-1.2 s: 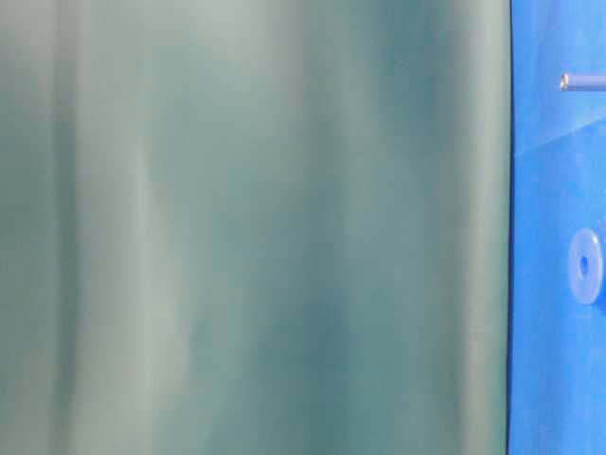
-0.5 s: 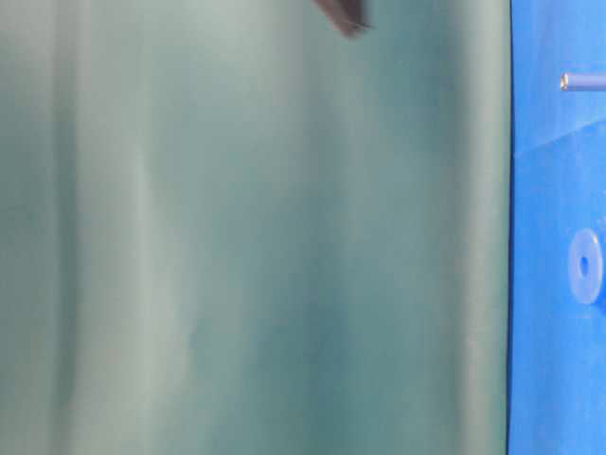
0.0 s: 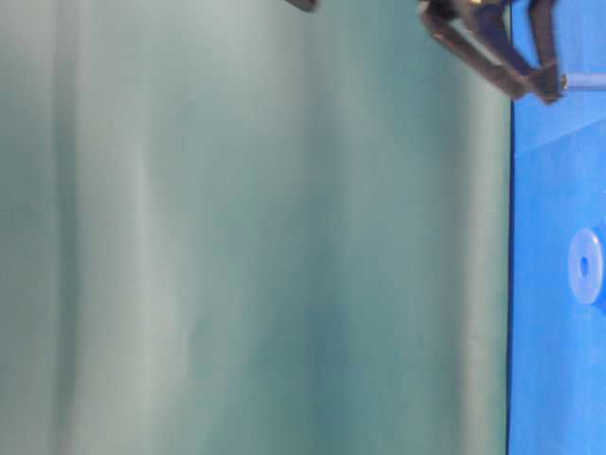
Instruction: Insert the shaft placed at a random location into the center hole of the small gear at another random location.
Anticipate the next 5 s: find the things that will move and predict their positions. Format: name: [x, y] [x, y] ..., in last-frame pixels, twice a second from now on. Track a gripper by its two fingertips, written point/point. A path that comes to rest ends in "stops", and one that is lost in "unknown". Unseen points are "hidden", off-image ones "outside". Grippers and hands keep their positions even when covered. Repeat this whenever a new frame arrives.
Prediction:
light blue shaft with metal tip: [599, 82] [599, 82] [580, 85] [546, 104] [534, 163] [522, 222] [531, 266] [522, 267] [500, 269] [552, 268] [549, 268]
black robot gripper: [552, 97]/[518, 94] [582, 98]/[555, 96] [559, 98]/[550, 99] [522, 117]/[515, 116] [510, 177]/[504, 175] [498, 237]/[492, 235] [506, 283]/[500, 281] [498, 284]/[492, 281] [477, 286]/[472, 283] [527, 288]/[521, 285] [524, 290]/[517, 287]

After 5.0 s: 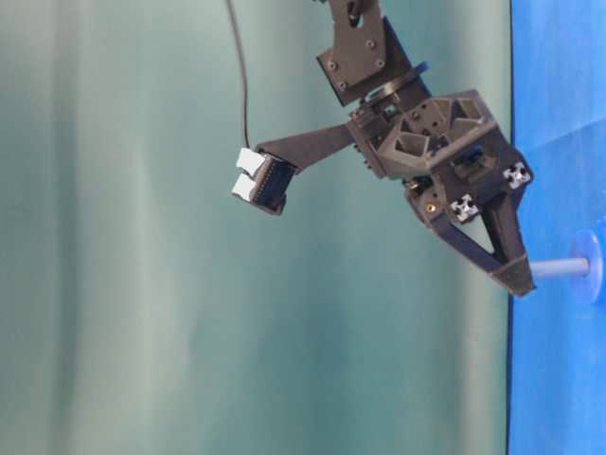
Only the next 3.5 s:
light blue shaft with metal tip: [550, 268] [511, 268] [548, 267] [599, 264] stops
black robot gripper: [526, 290]/[519, 287] [487, 287]/[481, 284] [523, 287]/[517, 284] [580, 279]/[570, 280] [551, 284]/[540, 281] [522, 289]/[509, 282] [472, 279]/[464, 275] [479, 227]/[471, 224]

